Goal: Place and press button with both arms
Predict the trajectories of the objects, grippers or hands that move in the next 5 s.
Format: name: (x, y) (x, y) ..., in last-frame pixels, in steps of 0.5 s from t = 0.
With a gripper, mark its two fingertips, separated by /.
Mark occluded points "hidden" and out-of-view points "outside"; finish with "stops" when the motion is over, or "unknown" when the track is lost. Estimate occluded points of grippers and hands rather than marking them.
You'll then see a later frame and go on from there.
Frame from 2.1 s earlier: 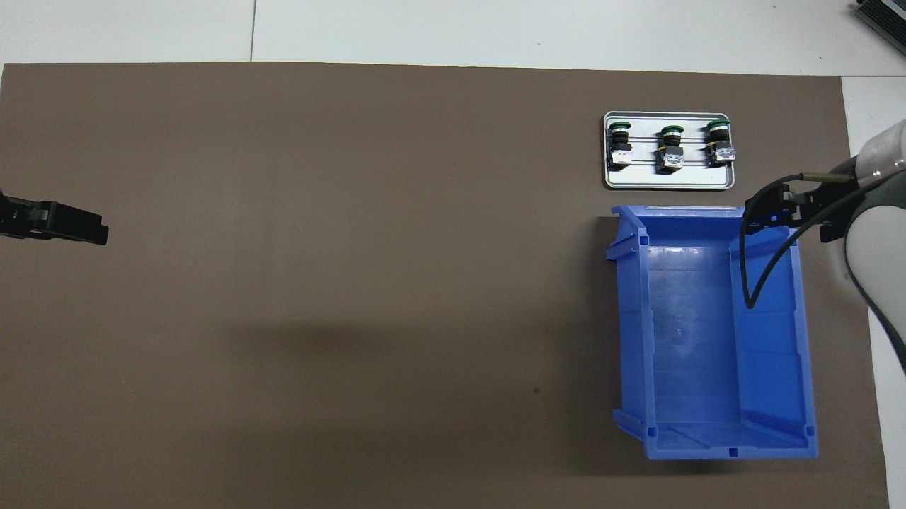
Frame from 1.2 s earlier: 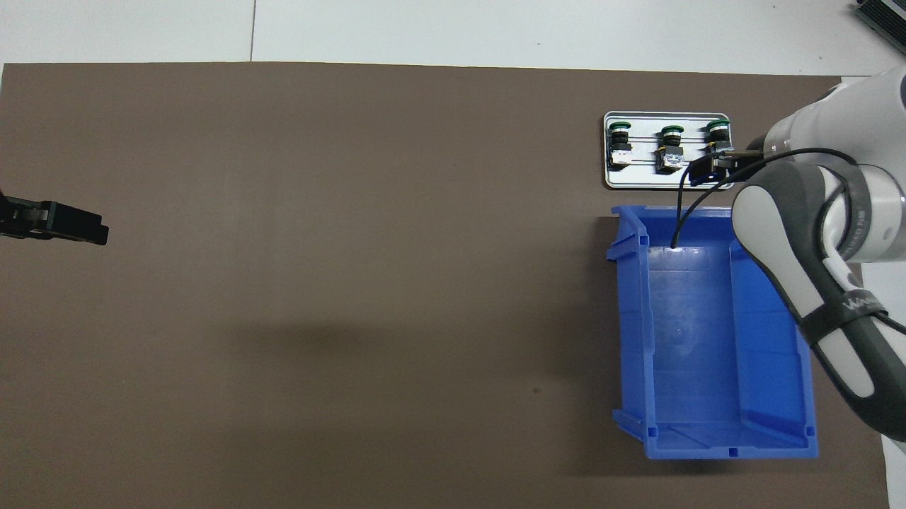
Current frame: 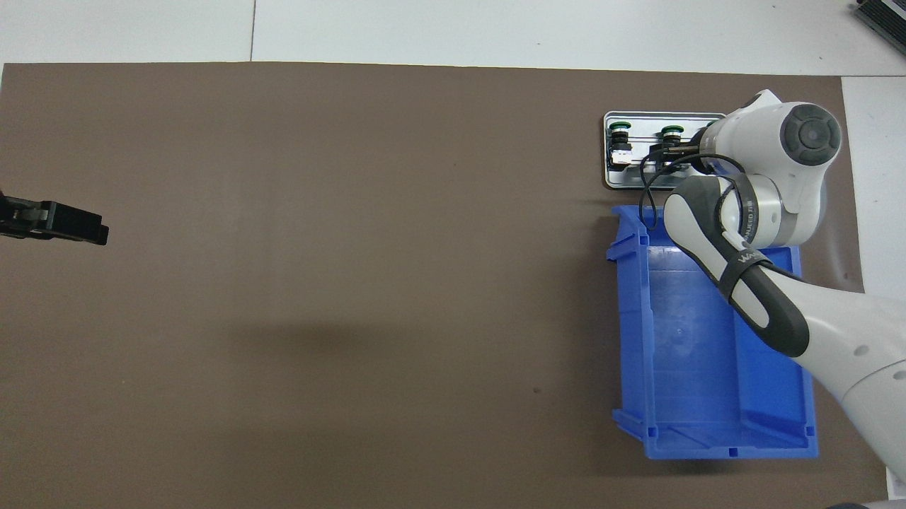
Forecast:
green push button: (671, 148) (672, 148) (674, 148) hidden hidden hidden hidden hidden hidden (406, 259) (406, 259)
robot's left gripper: (98, 234)/(21, 229) (98, 234)/(21, 229) (98, 234)/(21, 229) (98, 234)/(21, 229) (98, 234)/(21, 229) (98, 234)/(21, 229) (98, 234)/(21, 229) (98, 234)/(21, 229) (122, 228)/(47, 212) (229, 231)/(172, 191) (338, 220)/(299, 182)
robot's right gripper: (698, 157)/(657, 157) (683, 161)/(660, 160) (688, 158)/(666, 157) (646, 171)/(623, 165) (509, 221)/(491, 205) (405, 275)/(397, 254) (397, 284)/(393, 263) (415, 249)/(413, 204) (457, 229)/(446, 174) (580, 227)/(540, 170) (689, 221)/(618, 194)

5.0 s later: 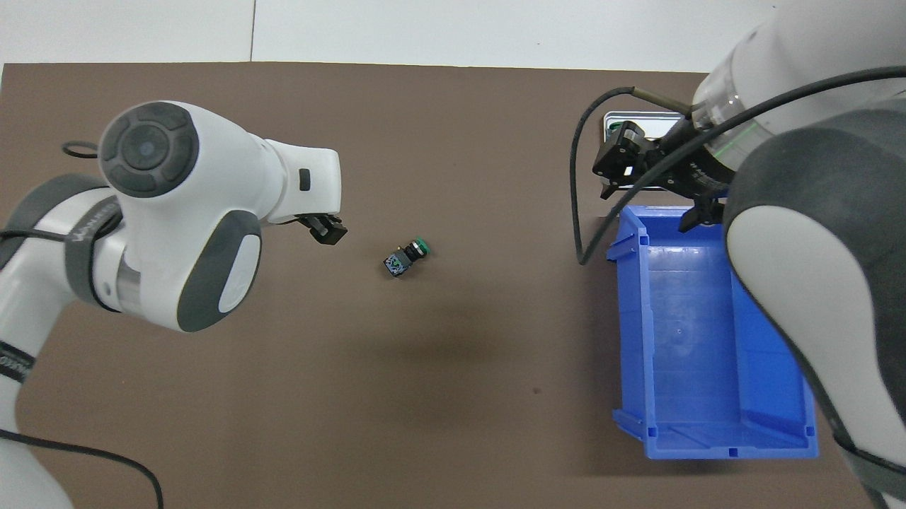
green push button: (406, 259) (406, 259) hidden hidden hidden hidden (339, 198) (344, 215) (362, 243) (376, 268) (374, 282)
robot's left gripper: (333, 220)/(293, 182) (404, 238)/(373, 202) (429, 252)/(403, 220) (427, 257)/(407, 232) (427, 231)/(415, 218) (387, 197)/(374, 183) (343, 196)/(333, 182) (349, 212)/(339, 198) (375, 239)/(364, 223) (386, 269)/(375, 254) (383, 282)/(373, 267)
robot's right gripper: (680, 222)/(610, 192) (750, 224)/(683, 215) (817, 243)/(752, 242) (901, 261)/(827, 261) (874, 268)/(800, 269) (860, 272)/(787, 273) (842, 274)/(767, 278) (839, 254)/(766, 258) (845, 240)/(771, 243) (877, 252)/(798, 253) (867, 252)/(788, 256)

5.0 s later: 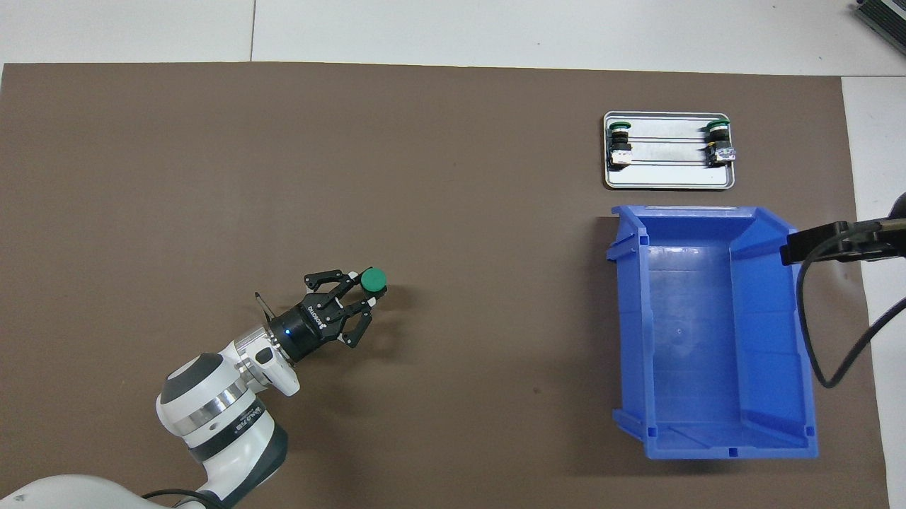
green push button: (374, 283) (373, 285) (379, 272) (386, 259) (385, 261) (374, 270) stops
robot's left gripper: (383, 282)/(372, 268) (382, 285)/(371, 271) (391, 254)/(380, 240) (396, 256)/(386, 243) (396, 259)/(385, 246) (396, 273)/(373, 244) (391, 281)/(365, 247) (383, 286)/(358, 251) (351, 289)/(333, 255) (329, 293)/(314, 258) (310, 277)/(296, 253)

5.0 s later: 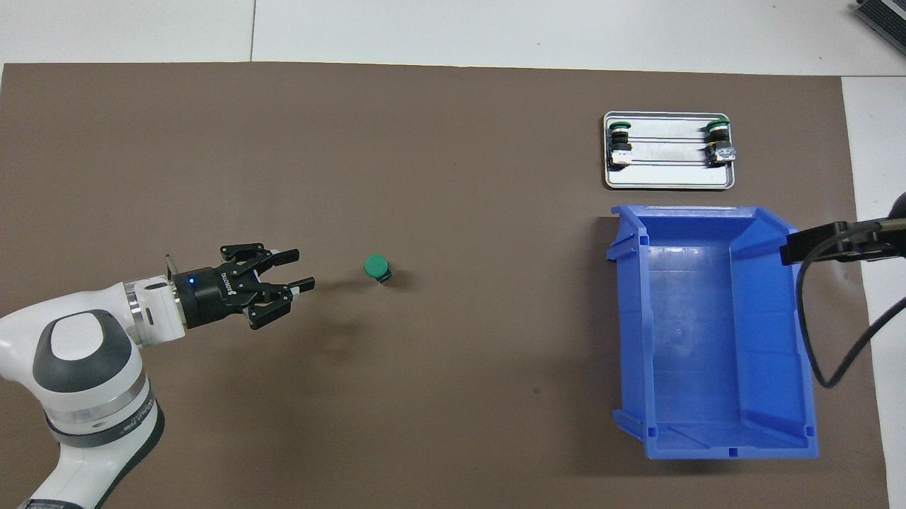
robot's left gripper: (311, 279)/(295, 252) (308, 262)/(307, 261) (336, 256)/(335, 255) (358, 257)/(358, 257) (371, 264)/(370, 264) (377, 267)/(376, 266) (372, 249)/(368, 247) (315, 260)/(265, 243) (263, 259)/(206, 245) (241, 245)/(180, 234) (199, 212)/(131, 200)

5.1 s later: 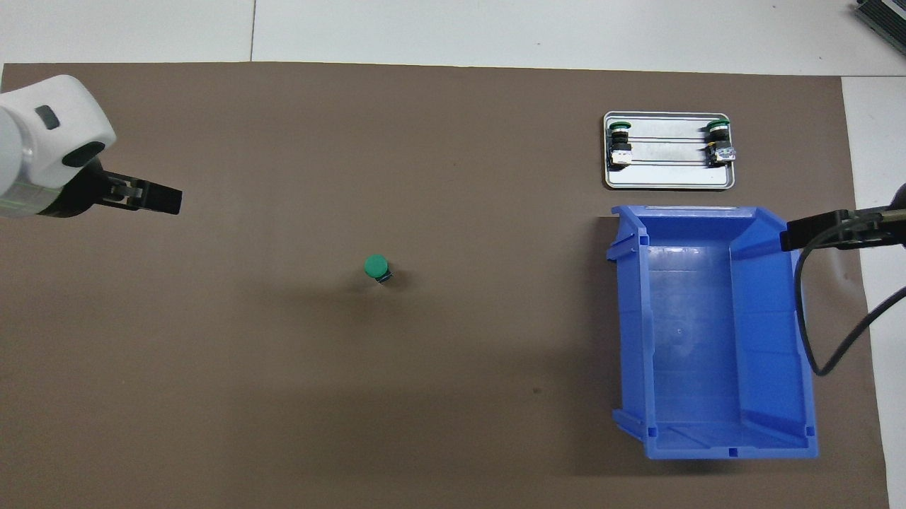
robot's left gripper: (173, 202)/(101, 191) (124, 190)/(43, 178) (118, 217)/(39, 207) (117, 233)/(38, 224) stops
robot's right gripper: (866, 238)/(787, 242) (874, 241)/(794, 244) (888, 243)/(807, 245) (869, 252)/(794, 248) (714, 258)/(640, 250) (543, 245)/(479, 230) (440, 256)/(384, 244) (409, 252)/(357, 250) (405, 245)/(355, 250) (405, 251)/(359, 261) (400, 259)/(360, 269)

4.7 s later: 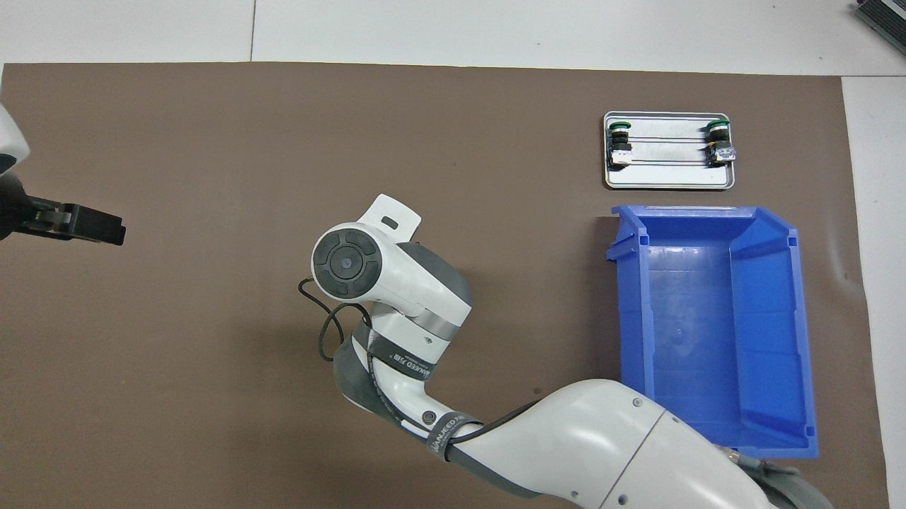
robot's right gripper: (403, 255)/(360, 265) (399, 263)/(362, 272) (399, 265)/(362, 275) (395, 269)/(367, 277) (390, 270)/(372, 275) (420, 240)/(401, 243) (588, 177)/(565, 175) (721, 187)/(696, 184) (719, 235)/(698, 232) (693, 266)/(673, 264) (683, 282)/(663, 279)

